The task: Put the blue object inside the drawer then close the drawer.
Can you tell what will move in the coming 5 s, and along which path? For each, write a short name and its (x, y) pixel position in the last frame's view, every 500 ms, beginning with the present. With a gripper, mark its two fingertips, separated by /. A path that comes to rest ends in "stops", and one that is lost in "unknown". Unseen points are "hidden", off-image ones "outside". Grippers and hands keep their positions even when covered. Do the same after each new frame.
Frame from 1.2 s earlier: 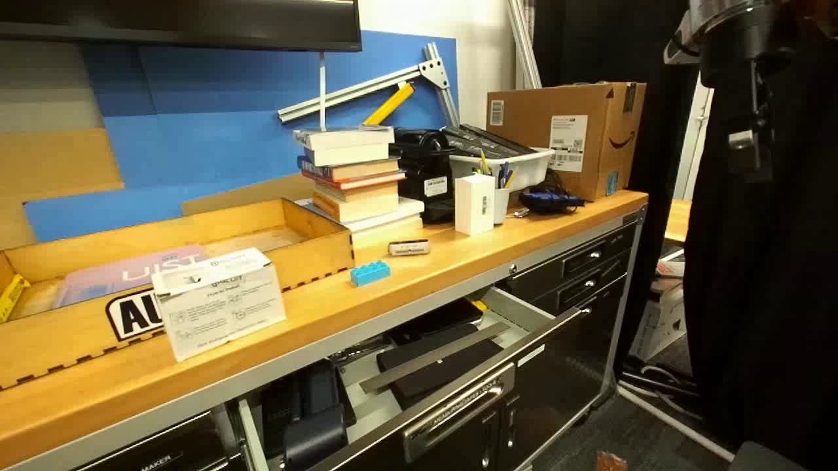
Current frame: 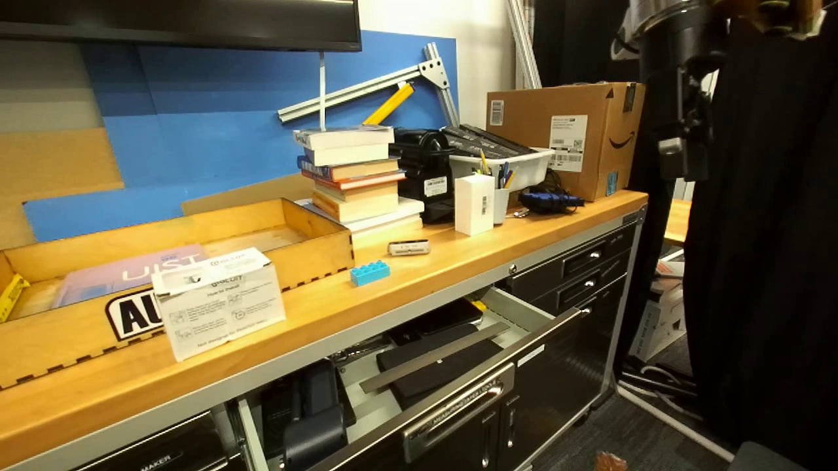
blue toy brick: (371, 273) (371, 273) (371, 273) (371, 273) (371, 273) (371, 273) (371, 273) (372, 272) (398, 292) (430, 316) (456, 342)
gripper: (700, 180)/(681, 179) (543, 208)/(505, 221) (444, 244)/(395, 260) (407, 253)/(357, 265) (392, 267)/(343, 280) (388, 263)/(341, 276) (391, 257)/(344, 269) (390, 265)/(353, 276) (414, 267)/(378, 280) (480, 291)/(443, 306) (472, 333)/(433, 347)

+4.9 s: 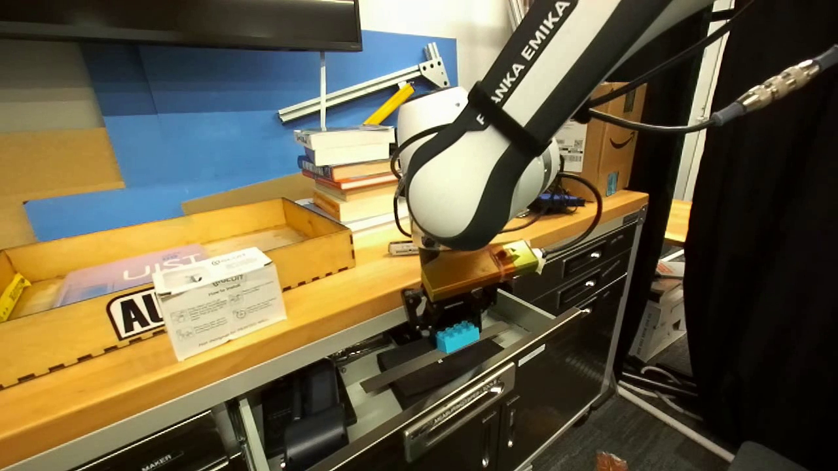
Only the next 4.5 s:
blue toy brick: (458, 338) (442, 368) (441, 370) (441, 370) (432, 362) (421, 354) hidden hidden hidden hidden
black drawer with metal handle: (419, 375) (419, 375) (419, 375) (419, 375) (411, 371) (402, 367) (390, 362) (377, 358) stops
gripper: (475, 329)/(436, 343) (463, 347)/(415, 364) (488, 335)/(438, 355) (549, 342)/(501, 370) (540, 368)/(498, 401) (497, 366)/(454, 399) (453, 353)/(410, 380) (428, 346)/(385, 369) (429, 345)/(386, 371) (527, 311)/(481, 346)

